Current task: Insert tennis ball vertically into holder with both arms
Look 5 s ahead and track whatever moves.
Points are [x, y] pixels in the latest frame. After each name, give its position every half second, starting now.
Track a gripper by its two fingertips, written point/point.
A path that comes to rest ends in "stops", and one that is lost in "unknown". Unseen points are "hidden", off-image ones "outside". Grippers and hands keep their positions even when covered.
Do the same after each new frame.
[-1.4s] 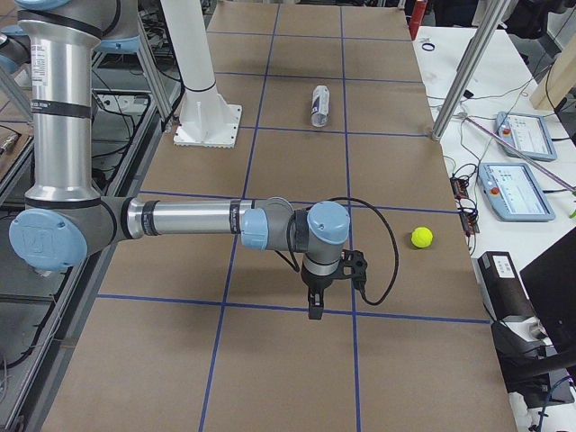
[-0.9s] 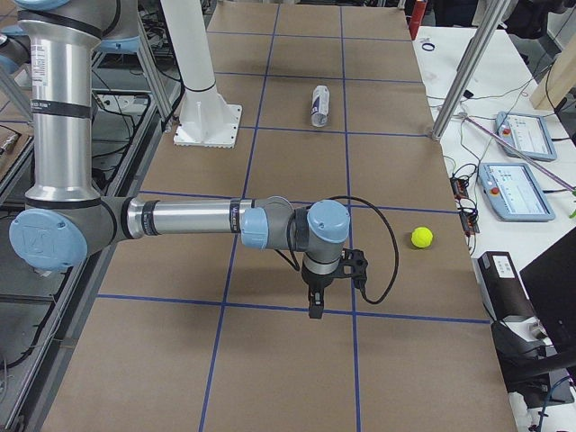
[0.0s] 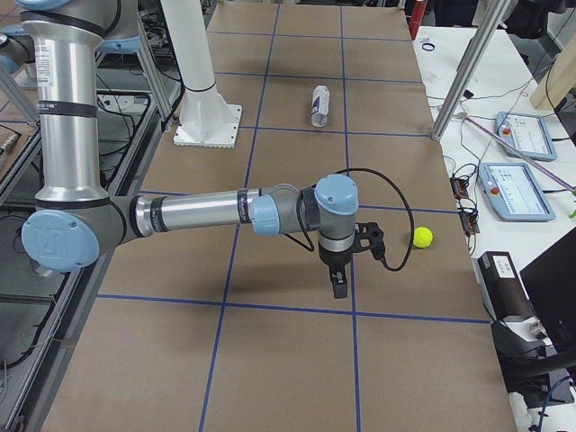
robot's left gripper: outside outside outside outside [362, 4]/[348, 11] [362, 23]/[344, 28] [350, 48]/[330, 50] [345, 61]/[325, 63] [341, 77]/[321, 80] [331, 91]/[311, 93] [328, 100]/[308, 104]

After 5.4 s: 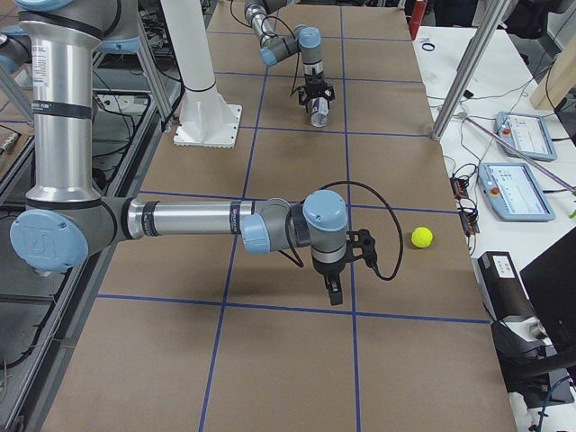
robot's left gripper: [328, 106]/[308, 109] [327, 110]/[308, 113] [326, 114]/[307, 118] [326, 118]/[307, 122] [328, 118]/[309, 121] [330, 118]/[312, 120] [330, 118]/[313, 120] [330, 114]/[315, 117] [331, 99]/[314, 104] [331, 89]/[312, 94] [341, 83]/[322, 88]

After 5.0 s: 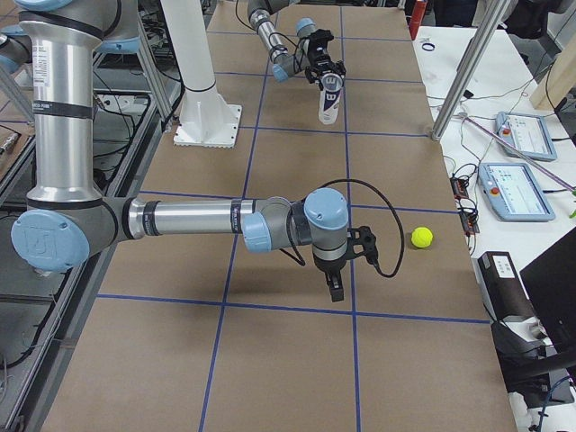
clear tennis ball can: [329, 99] [331, 102] [333, 105] [335, 107] [335, 108] [333, 110] [332, 111] stops
robot's left gripper: [341, 83]/[323, 87] [347, 77]/[330, 82] [349, 84]/[334, 86] [350, 87]/[335, 89] [349, 88]/[334, 91] [347, 91]/[332, 94] [345, 92]/[330, 95] [343, 93]/[328, 96] stops
robot's right gripper: [329, 266]/[336, 296] [329, 264]/[336, 295] [330, 264]/[337, 294] [331, 263]/[338, 294] [331, 261]/[338, 292] [333, 256]/[339, 287] [340, 227]/[341, 256] [341, 205]/[339, 231] [339, 200]/[336, 222] [338, 206]/[337, 228] [338, 205]/[337, 227]

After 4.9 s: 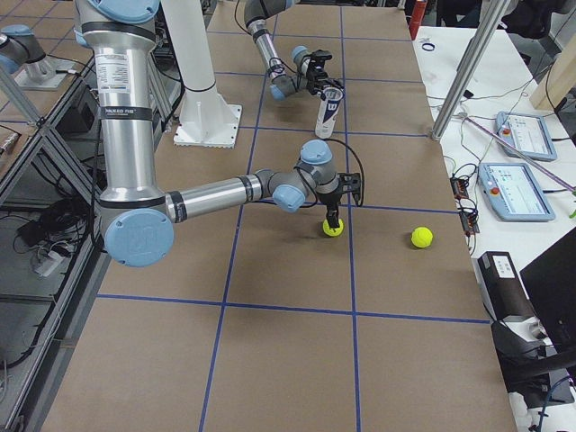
yellow tennis ball: [333, 226] [333, 226] [333, 226] [333, 226] [333, 226] [335, 203] [338, 171] [338, 140] [334, 113] [331, 86] [329, 82]
robot's right gripper: [338, 205]/[337, 227] [338, 205]/[337, 226] [337, 206]/[337, 227] [336, 213]/[337, 234] [333, 217]/[334, 238] [332, 217]/[333, 233] [333, 183]/[334, 198] [340, 127]/[338, 141] [336, 90]/[332, 103] [332, 71]/[327, 83] [333, 74]/[328, 85]

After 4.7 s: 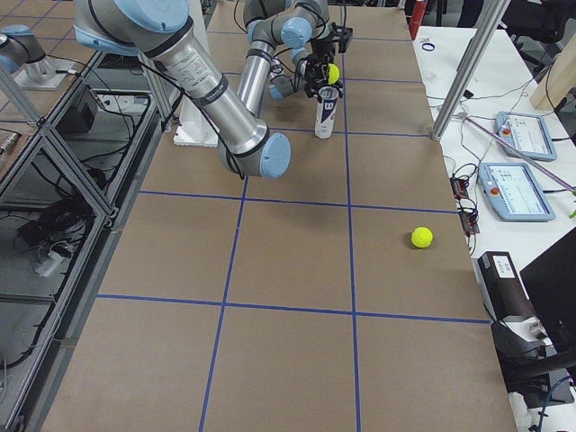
yellow tennis ball: [329, 74] [328, 89] [328, 105] [327, 119] [326, 128] stops
robot's right gripper: [331, 71]/[326, 84] [334, 76]/[329, 87] [332, 80]/[326, 90] [332, 76]/[325, 91] [331, 75]/[324, 90] [339, 81]/[334, 96] [359, 103]/[358, 119] [390, 148]/[395, 167] [415, 198]/[425, 220] [416, 217]/[426, 240] [419, 220]/[428, 243]

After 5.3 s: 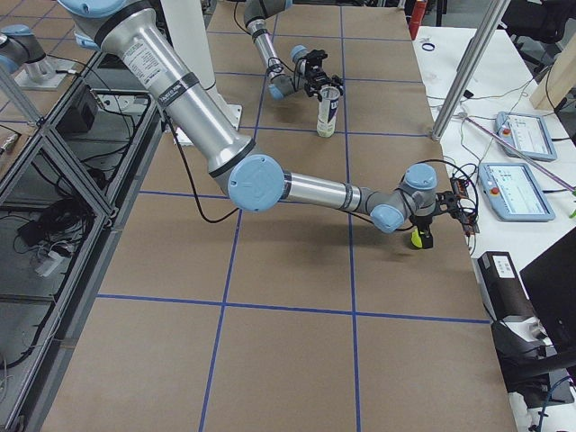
yellow tennis ball: [421, 238] [422, 238] [422, 238] [419, 208] [415, 165] [400, 127] [368, 93] [351, 82] [341, 81] [335, 88] [330, 100]
robot's right gripper: [418, 225]/[425, 247] [417, 223]/[424, 244] [416, 229]/[422, 248] [423, 215]/[427, 229] [421, 167]/[423, 181] [396, 116]/[395, 130] [364, 83]/[360, 95] [349, 77]/[345, 90] [338, 78]/[335, 90] [333, 79]/[330, 90] [331, 74]/[327, 90]

